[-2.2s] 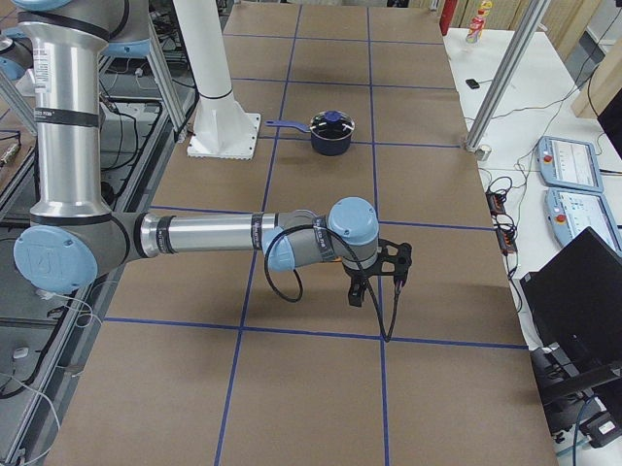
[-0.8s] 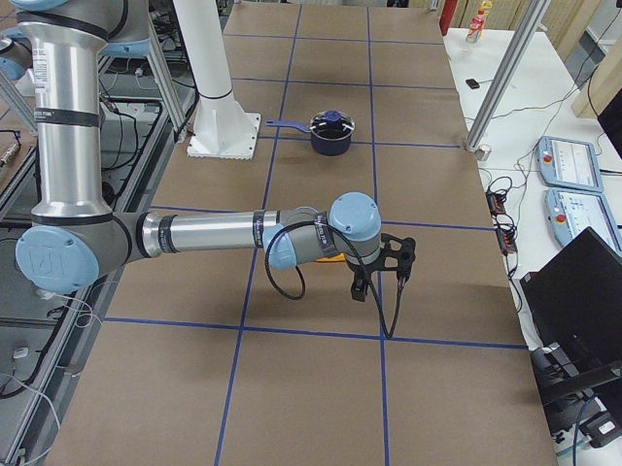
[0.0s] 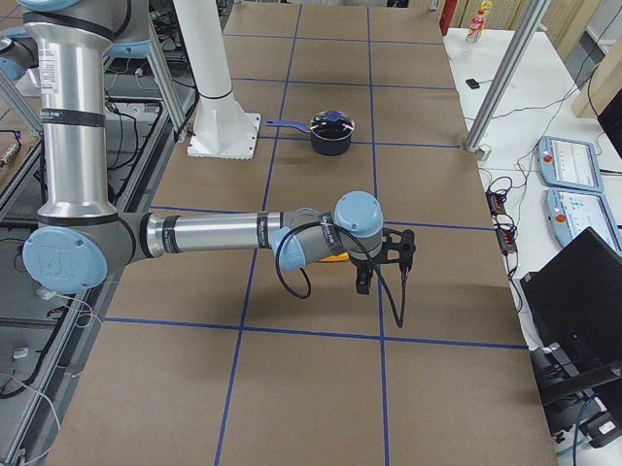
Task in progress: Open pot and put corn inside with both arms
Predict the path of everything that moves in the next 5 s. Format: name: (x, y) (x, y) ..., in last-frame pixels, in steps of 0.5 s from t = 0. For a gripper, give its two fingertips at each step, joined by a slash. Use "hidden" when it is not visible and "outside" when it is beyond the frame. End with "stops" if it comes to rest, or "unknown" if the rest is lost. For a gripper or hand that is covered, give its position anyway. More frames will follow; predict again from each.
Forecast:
yellow corn cob: (328, 254) (328, 254) (328, 254) (328, 254) (328, 254) (328, 254) (328, 254) (328, 252) (329, 249) (333, 243) (337, 238)
right gripper: (363, 294)/(363, 286) (353, 279)/(353, 271) (343, 264)/(343, 256) (336, 263)/(336, 254) (334, 264)/(334, 254) (335, 263)/(335, 253) (335, 262)/(335, 252) (336, 259)/(335, 250) (337, 255)/(335, 248) (341, 250)/(339, 243) (345, 245)/(344, 238)
left gripper: outside outside (359, 55)/(359, 50) (349, 70)/(348, 66) (342, 87)/(341, 82) (341, 102)/(340, 96) (339, 116)/(338, 110) (341, 118)/(340, 112) (342, 119)/(341, 114) (339, 119)/(338, 114) (336, 119)/(336, 114)

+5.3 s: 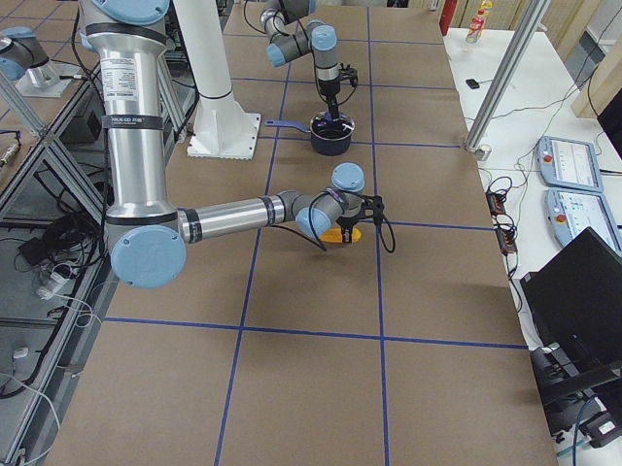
yellow corn cob: (339, 235) (351, 224) (355, 209) (350, 173) (342, 133) (334, 119) (330, 119) (327, 121) (323, 123) (325, 124) (328, 125)
glass lid with blue knob: (332, 123) (331, 121) (336, 109) (345, 89) (353, 67) (353, 63) (349, 61) (345, 60) (341, 58) stops
right gripper: (347, 243)/(346, 235) (358, 232)/(357, 224) (359, 218)/(359, 210) (353, 180)/(354, 173) (345, 139)/(346, 132) (336, 124)/(337, 118) (331, 123)/(333, 118) (328, 125)/(329, 119) (324, 126)/(325, 120) (326, 128)/(327, 122) (329, 129)/(330, 123)
left gripper: (334, 119)/(334, 115) (333, 117)/(333, 112) (337, 104)/(337, 99) (346, 83)/(346, 79) (354, 61)/(354, 57) (354, 56)/(354, 52) (350, 55)/(350, 51) (345, 54)/(345, 50) (341, 53)/(341, 50) stops

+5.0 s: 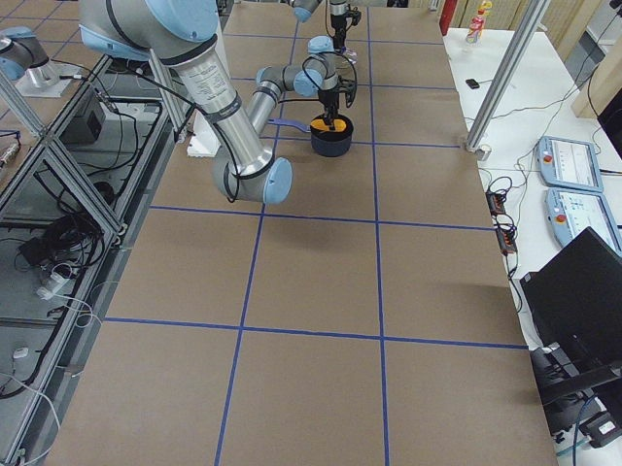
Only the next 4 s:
yellow corn cob: (328, 125) (329, 125) (330, 126) (331, 137) (331, 142) stops
right gripper: (329, 129)/(330, 123) (330, 130)/(331, 123) (333, 131)/(333, 123) (348, 134)/(348, 128) (367, 157)/(368, 151) (389, 199)/(393, 194) (410, 240)/(417, 236) (405, 264)/(411, 260) (400, 288)/(405, 285)
left gripper: (339, 55)/(339, 51) (339, 53)/(339, 48) (339, 50)/(339, 45) (342, 41)/(342, 36) (343, 37)/(343, 32) outside outside outside outside

